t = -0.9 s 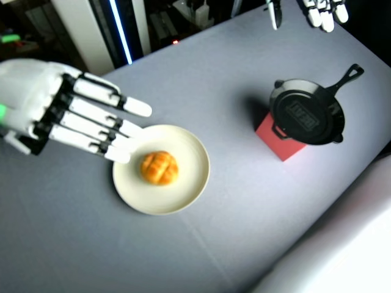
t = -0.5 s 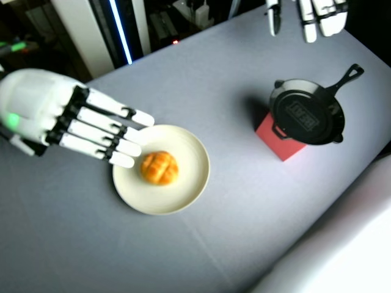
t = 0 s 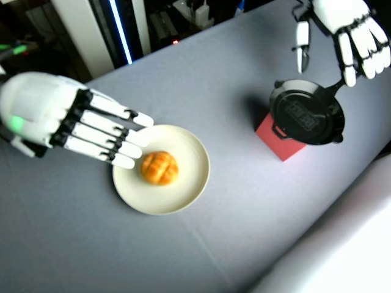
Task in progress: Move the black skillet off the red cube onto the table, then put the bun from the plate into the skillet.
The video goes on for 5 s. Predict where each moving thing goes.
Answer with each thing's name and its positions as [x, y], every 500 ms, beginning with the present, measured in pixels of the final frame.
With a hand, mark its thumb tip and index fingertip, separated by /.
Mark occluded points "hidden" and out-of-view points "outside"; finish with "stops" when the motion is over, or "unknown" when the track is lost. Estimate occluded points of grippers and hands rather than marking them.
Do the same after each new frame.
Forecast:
black skillet: [310, 109] [310, 109] [310, 109] [309, 110] [293, 99] [265, 81] [237, 62] [222, 67] [217, 77] [218, 83] [221, 88]
left robot hand: [118, 106]/[151, 123] [121, 108]/[155, 126] [124, 110]/[158, 129] [124, 110]/[156, 131] [125, 111]/[155, 132] [126, 111]/[154, 133] [126, 112]/[153, 133] [126, 112]/[153, 134] [125, 113]/[152, 134] [128, 123]/[158, 139] [131, 136]/[165, 147]
right robot hand: [302, 71]/[351, 84] [317, 80]/[348, 91] [332, 89]/[346, 99] [323, 85]/[335, 94] [308, 77]/[319, 84] [291, 65]/[298, 72] [273, 54]/[277, 60] [260, 58]/[265, 65] [250, 63]/[261, 72] [248, 54]/[268, 65] [246, 43]/[278, 54]

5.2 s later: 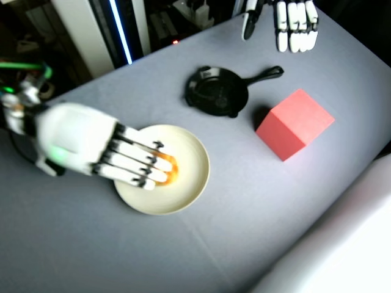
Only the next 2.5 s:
golden bun: [159, 168] hidden [189, 110] [216, 92] [222, 98] [222, 98]
left robot hand: [132, 140]/[168, 150] [145, 160]/[172, 157] [178, 100]/[209, 94] [206, 78]/[239, 71] [198, 80]/[241, 73] [174, 84]/[225, 81]
right robot hand: [246, 38]/[282, 49] [243, 35]/[282, 43] [242, 28]/[281, 39] [248, 16]/[291, 33] [254, 15]/[297, 32] [257, 15]/[299, 31]

